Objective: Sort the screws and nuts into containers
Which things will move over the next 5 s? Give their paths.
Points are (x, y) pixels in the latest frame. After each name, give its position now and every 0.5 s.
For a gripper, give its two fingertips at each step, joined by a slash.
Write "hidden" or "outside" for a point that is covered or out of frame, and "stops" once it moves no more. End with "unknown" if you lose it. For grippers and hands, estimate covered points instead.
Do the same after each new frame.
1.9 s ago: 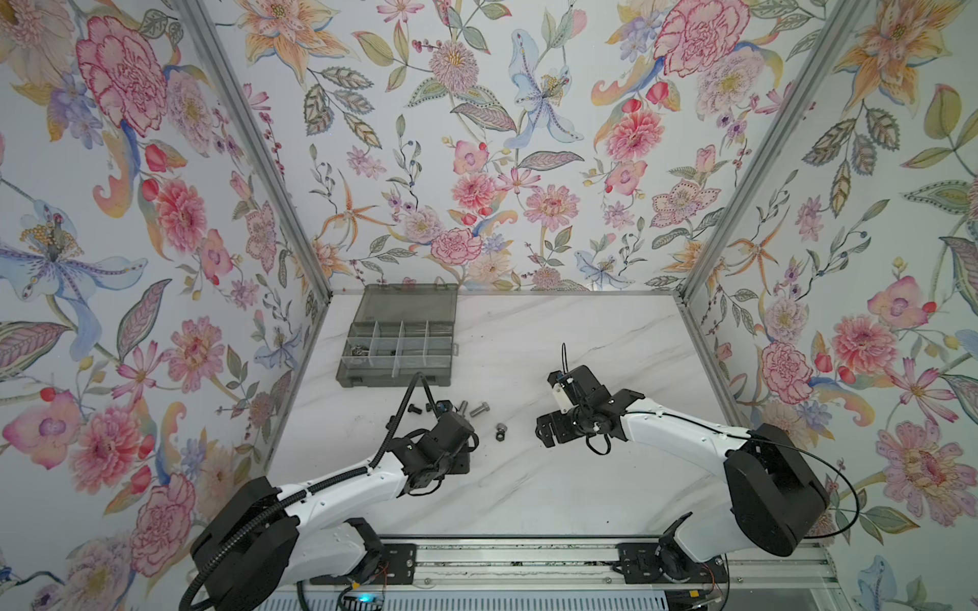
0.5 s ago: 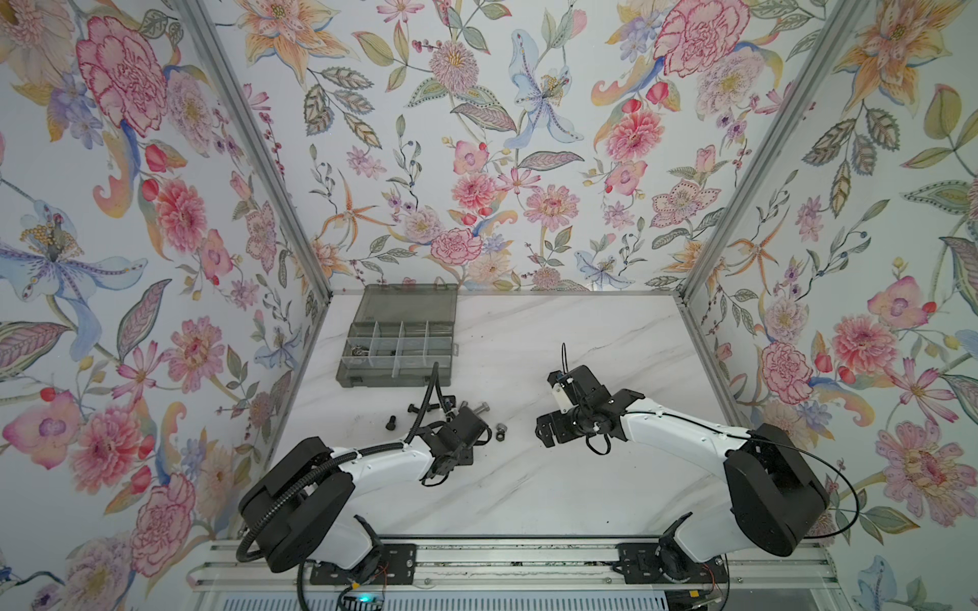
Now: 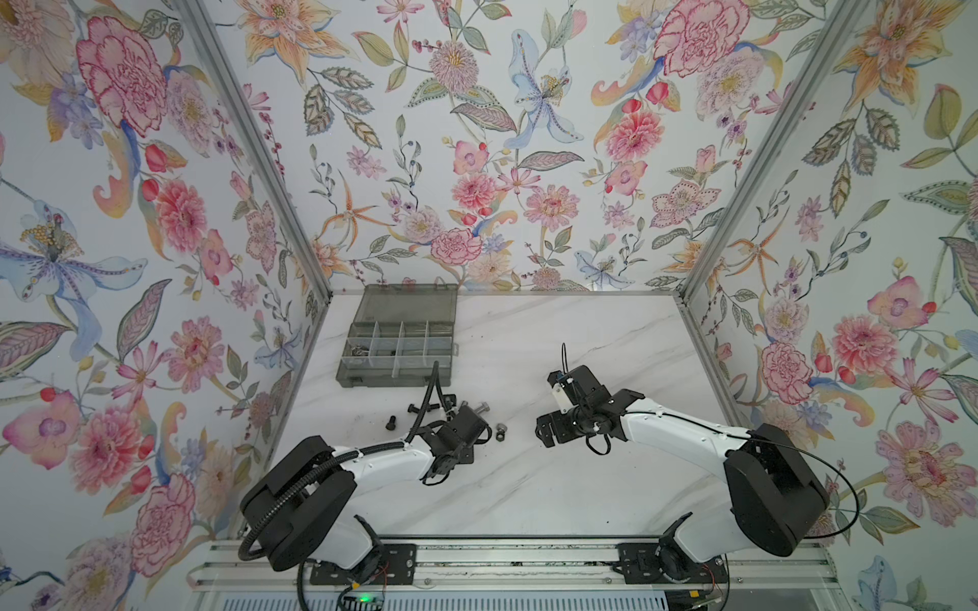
robot's left gripper: (450, 444)/(458, 444) (444, 426)/(452, 426) (385, 358)/(394, 355) (381, 341)/(389, 339) (381, 341)/(389, 339) (372, 333)/(390, 328) (429, 390)/(451, 389) (443, 428)/(465, 425) (445, 436)/(462, 434) (452, 432)/(466, 431) (455, 433)/(468, 432)

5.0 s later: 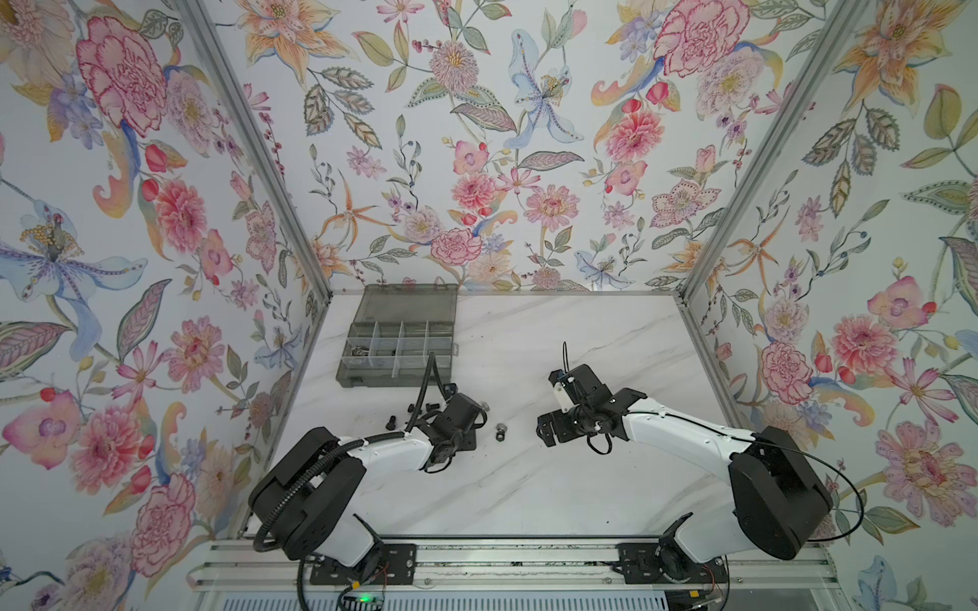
robot's left gripper: (455, 433)/(468, 432) (458, 434)/(466, 434) (451, 417)/(459, 417) (384, 328)/(392, 326) (378, 339)/(385, 337) (381, 342)/(388, 340) (377, 342)/(393, 338) (416, 358)/(437, 357) (476, 400)/(496, 404) (490, 427)/(511, 433) (490, 431)/(511, 438)
robot's right gripper: (537, 431)/(568, 419) (537, 431)/(568, 419) (537, 431)/(568, 419) (537, 430)/(568, 418) (539, 426)/(570, 413) (539, 426)/(570, 414) (539, 426)/(571, 413) (540, 425)/(572, 413) (549, 424)/(582, 414) (559, 424)/(592, 416) (559, 424)/(593, 415)

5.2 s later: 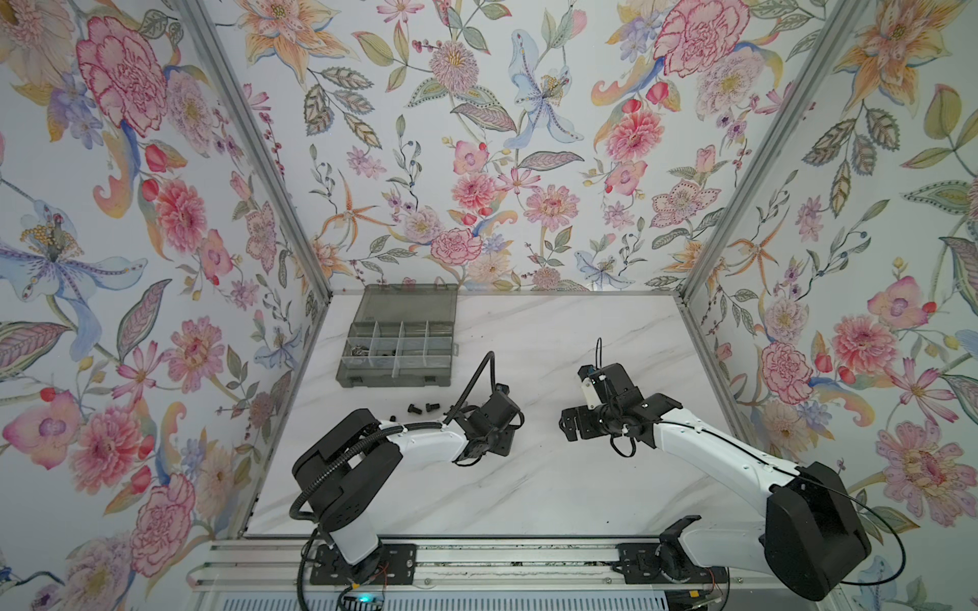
robot's left gripper: (491, 431)/(510, 437) (494, 431)/(510, 437) (500, 433)/(508, 437) (493, 437)/(500, 440) (423, 365)/(430, 365) (368, 327)/(376, 326) (378, 337)/(385, 336) (377, 335)/(387, 334) (376, 337)/(393, 335) (399, 362)/(422, 360) (440, 388)/(464, 389)

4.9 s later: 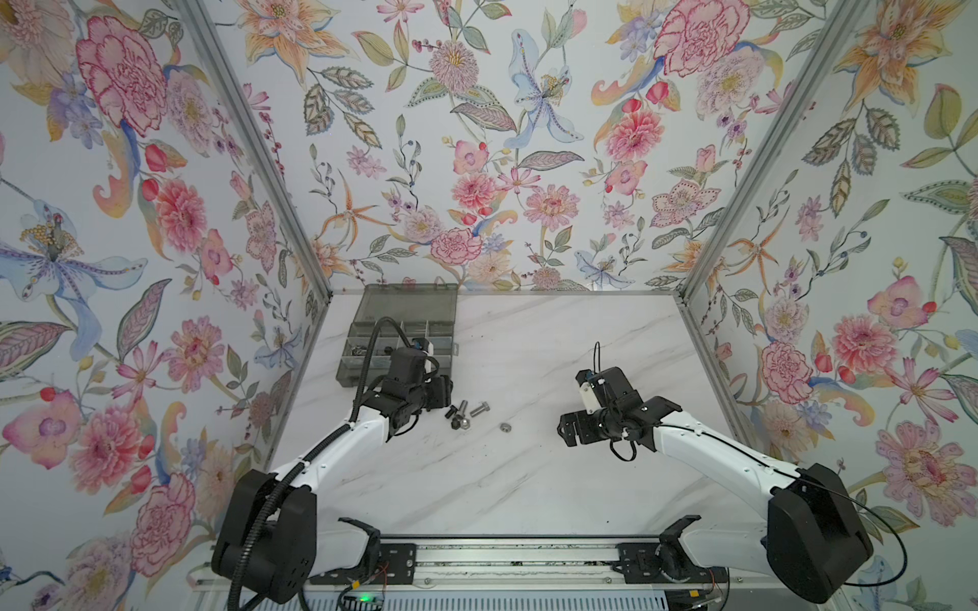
robot's left gripper: (428, 386)/(453, 385) (473, 409)/(497, 412) (502, 414)/(525, 421) (501, 422)/(524, 430) (498, 425)/(518, 432) (498, 426)/(514, 432) (501, 427)/(511, 431) (501, 427)/(511, 430) (478, 398)/(488, 400) (410, 353)/(420, 353) (405, 344)/(414, 343)

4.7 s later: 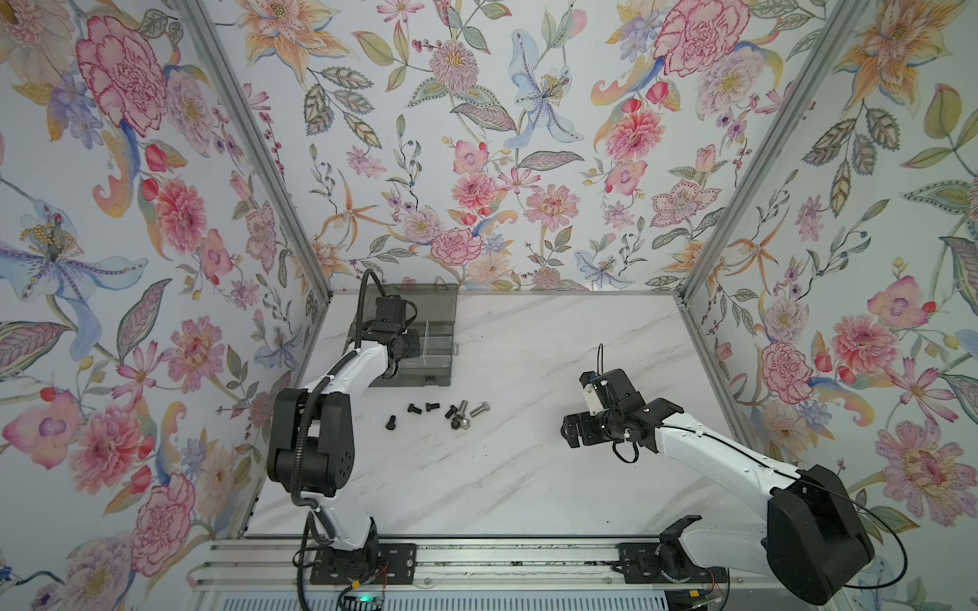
robot's left gripper: (401, 344)/(410, 343) (404, 342)/(413, 340) (400, 339)/(417, 336) (440, 355)/(460, 357) (474, 407)/(494, 409) (470, 413)/(490, 414) (470, 416)/(489, 417) (465, 416)/(484, 417) (458, 422)/(476, 424) stops

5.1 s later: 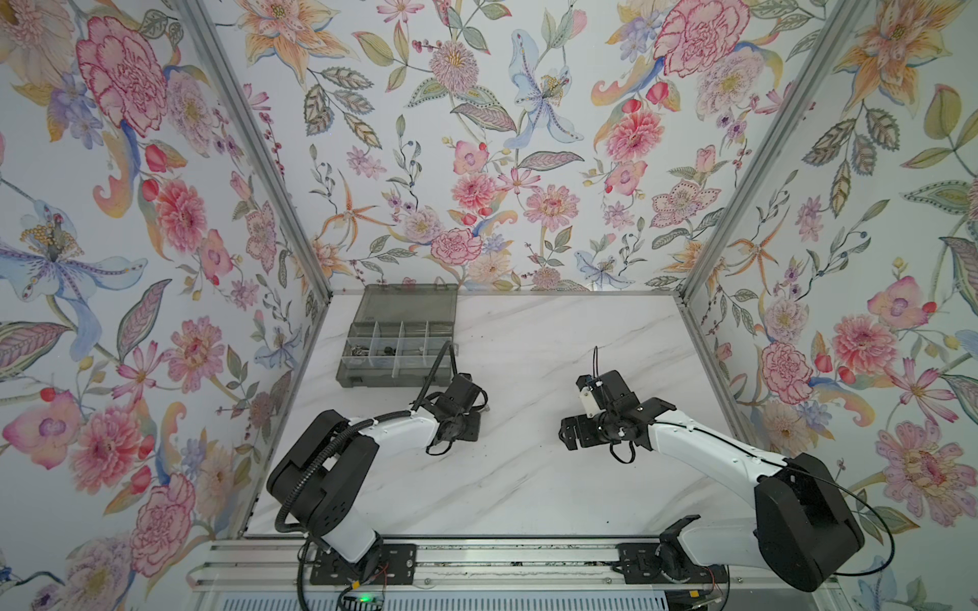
robot's left gripper: (463, 425)/(473, 426) (465, 423)/(475, 425) (451, 381)/(461, 382) (404, 343)/(413, 342) (401, 343)/(410, 342) (404, 346)/(412, 345) (402, 344)/(416, 343) (398, 344)/(417, 342) (382, 397)/(407, 391) (388, 437)/(414, 430) (383, 431)/(410, 423)

